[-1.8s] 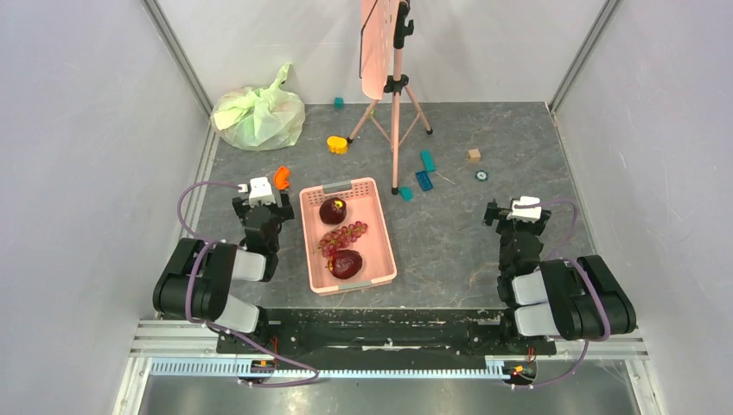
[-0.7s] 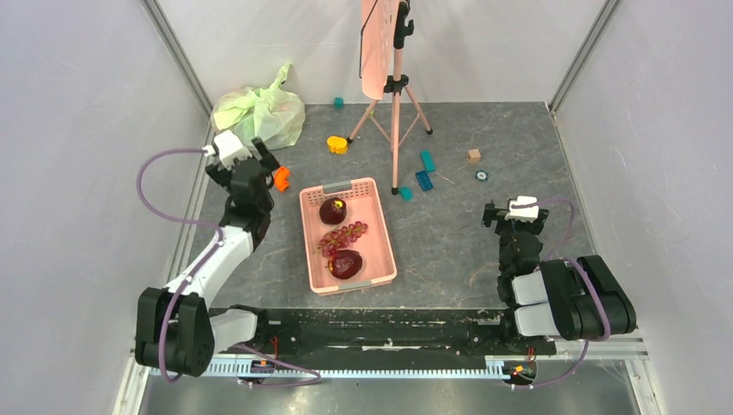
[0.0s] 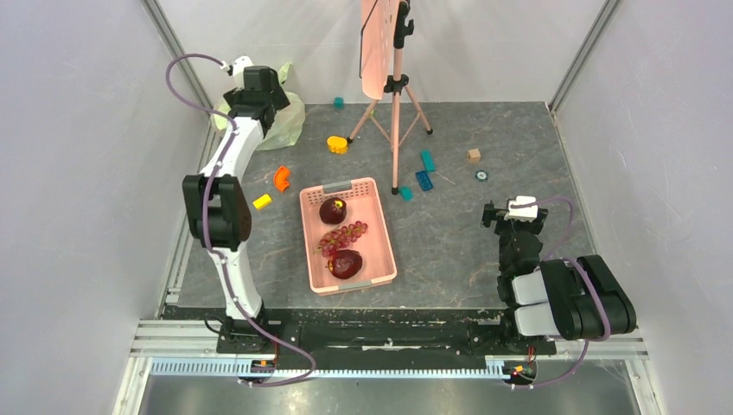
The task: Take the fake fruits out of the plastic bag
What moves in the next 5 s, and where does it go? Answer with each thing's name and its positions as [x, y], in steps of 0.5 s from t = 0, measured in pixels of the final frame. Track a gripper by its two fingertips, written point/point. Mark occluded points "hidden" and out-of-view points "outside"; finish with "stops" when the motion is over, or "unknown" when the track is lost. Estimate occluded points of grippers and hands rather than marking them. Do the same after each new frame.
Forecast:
light green plastic bag: [259, 117] [259, 117] [260, 118] [277, 109] [288, 123] [303, 136] [330, 149] [355, 186] [384, 232] [414, 256] [416, 260]
robot's left gripper: [249, 115]/[275, 100] [252, 126]/[276, 114] [269, 120]/[269, 120] [266, 89]/[266, 89] [276, 93]/[276, 93] [297, 117]/[297, 117] [313, 121]/[313, 121] [348, 156]/[348, 156] [384, 206]/[384, 206] [422, 228]/[422, 228] [404, 251]/[404, 251]
robot's right gripper: [491, 199]/[526, 201] [491, 199]/[526, 201] [491, 200]/[526, 201] [491, 200]/[526, 201] [491, 200]/[526, 201] [491, 200]/[526, 201] [491, 200]/[526, 201] [491, 199]/[526, 201] [495, 203]/[530, 207] [499, 194]/[532, 205] [471, 191]/[502, 193]

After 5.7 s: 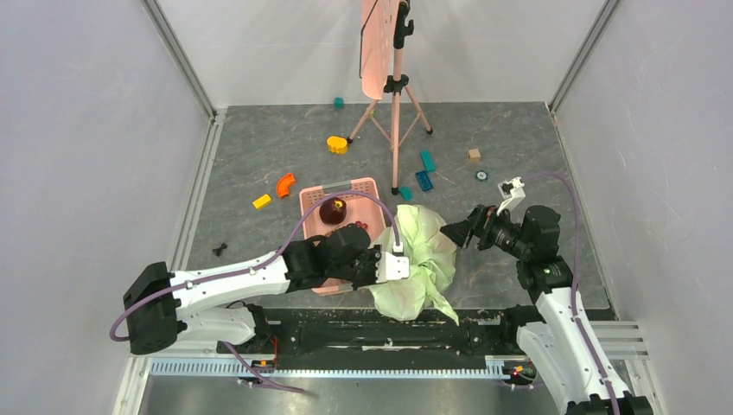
light green plastic bag: [415, 263] [416, 263] [417, 264] [416, 260] [423, 254] [426, 250] [420, 252] [419, 252] [411, 253] [396, 257] [393, 261]
robot's left gripper: [385, 274]/[385, 274] [389, 275]/[389, 275] [392, 276]/[392, 276] [391, 272]/[391, 272] [377, 266]/[377, 266] [382, 246]/[390, 274] [426, 229]/[432, 260] [420, 251]/[420, 251] [401, 236]/[401, 236] [381, 236]/[381, 236] [372, 241]/[372, 241]
robot's right gripper: [441, 228]/[460, 224] [437, 246]/[451, 246] [429, 256]/[441, 255] [437, 247]/[438, 247] [475, 218]/[475, 218] [474, 212]/[474, 212] [468, 208]/[468, 208] [465, 209]/[472, 207] [449, 206]/[463, 190] [413, 227]/[422, 204] [402, 238]/[408, 215]

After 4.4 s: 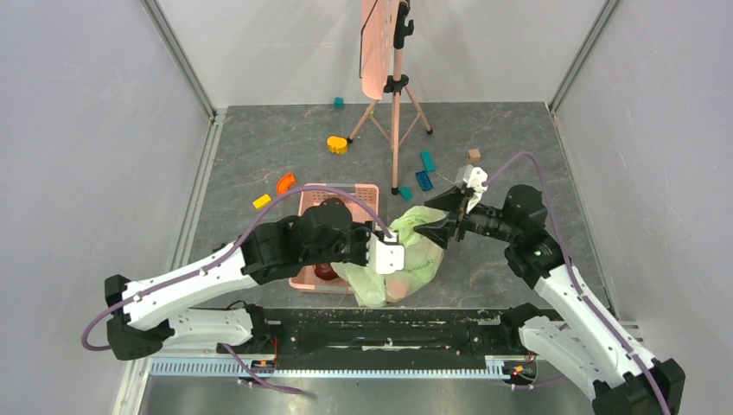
light green plastic bag: [396, 257] [393, 261] [395, 257] [406, 244] [410, 236] [405, 240] [402, 242] [400, 244] [400, 244] [405, 230] [424, 214]
robot's left gripper: [383, 236]/[383, 236] [373, 241]/[373, 241] [370, 236]/[370, 236] [367, 230]/[368, 231] [371, 207]/[391, 240] [362, 175]/[391, 204] [360, 178]/[388, 200] [374, 196]/[375, 197] [379, 198]/[379, 198] [386, 175]/[386, 175] [407, 150]/[407, 150]
robot's right gripper: [414, 226]/[424, 203] [404, 238]/[411, 214] [416, 208]/[416, 208] [451, 195]/[452, 195] [449, 192]/[450, 192] [441, 199]/[442, 199] [441, 201]/[441, 201] [431, 212]/[450, 195] [420, 221]/[439, 192] [438, 166]/[438, 166] [479, 140]/[484, 140]

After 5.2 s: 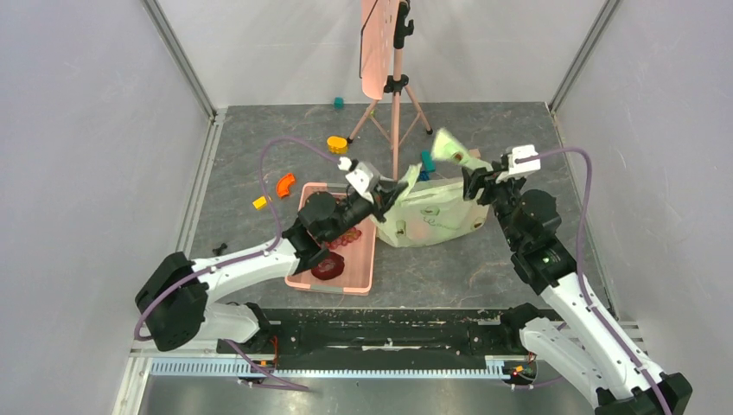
light green plastic bag: [431, 209] [433, 212] [434, 211] [434, 210] [433, 210] [428, 217] [426, 226] [428, 228] stops
robot's left gripper: [408, 182]/[408, 182] [403, 194]/[403, 194] [403, 194]/[403, 194] [399, 194]/[399, 194] [398, 193]/[398, 193] [402, 202]/[402, 202] [405, 242]/[405, 242] [406, 248]/[406, 248] [409, 248]/[409, 248] [408, 248]/[408, 248] [403, 246]/[403, 246]
robot's right gripper: [464, 165]/[491, 160] [456, 170]/[487, 155] [447, 142]/[485, 131] [450, 131]/[486, 126] [409, 144]/[415, 144] [434, 202]/[435, 202] [453, 246]/[453, 246] [429, 229]/[430, 228] [412, 255]/[412, 255] [418, 254]/[418, 254] [444, 229]/[445, 229]

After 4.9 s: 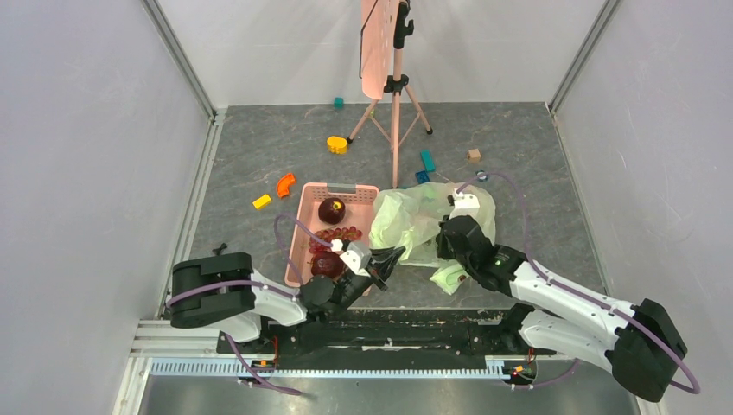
robot's left gripper: [405, 246]/[405, 246] [399, 249]/[399, 249] [398, 252]/[398, 253] [389, 240]/[404, 254] [389, 228]/[413, 249] [397, 233]/[399, 234] [398, 231]/[399, 232] [377, 217]/[407, 235] [407, 207]/[407, 207] [442, 229]/[442, 229] [445, 232]/[445, 232]
robot's right gripper: [438, 237]/[438, 237] [456, 207]/[459, 208] [478, 189]/[482, 190] [437, 205]/[446, 202] [433, 219]/[442, 215] [436, 230]/[445, 228] [436, 209]/[444, 209] [432, 195]/[442, 195] [428, 190]/[433, 190] [433, 195]/[435, 195] [439, 195]/[441, 195]

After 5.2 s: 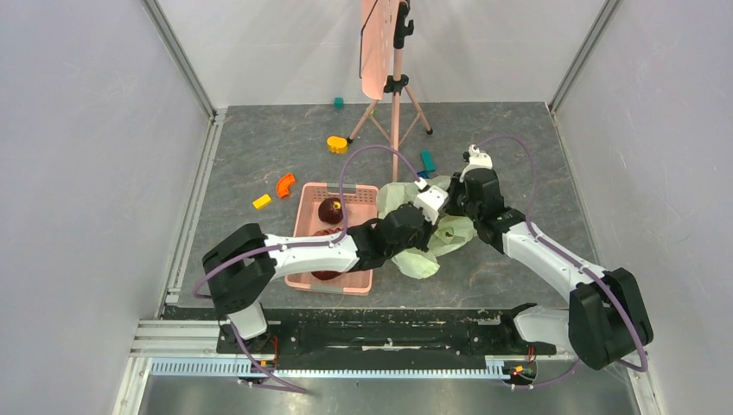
light green plastic bag: [428, 222] [434, 213] [439, 206] [437, 204] [435, 204] [433, 207] [429, 206] [429, 208] [428, 211] [426, 225] [429, 233]
robot's left gripper: [436, 226]/[436, 226] [405, 201]/[405, 201] [376, 194]/[376, 194] [377, 196]/[377, 196] [356, 179]/[371, 184] [418, 178]/[418, 178] [441, 207]/[441, 207] [434, 193]/[434, 193] [424, 209]/[424, 209] [429, 226]/[429, 226] [443, 253]/[443, 253]
robot's right gripper: [443, 197]/[445, 197] [469, 211]/[471, 212] [496, 204]/[507, 208] [496, 196]/[509, 201] [480, 179]/[494, 181] [453, 190]/[457, 190] [445, 203]/[447, 203] [446, 202]/[448, 202] [446, 203]/[447, 203] [441, 204]/[444, 204] [437, 185]/[441, 185]

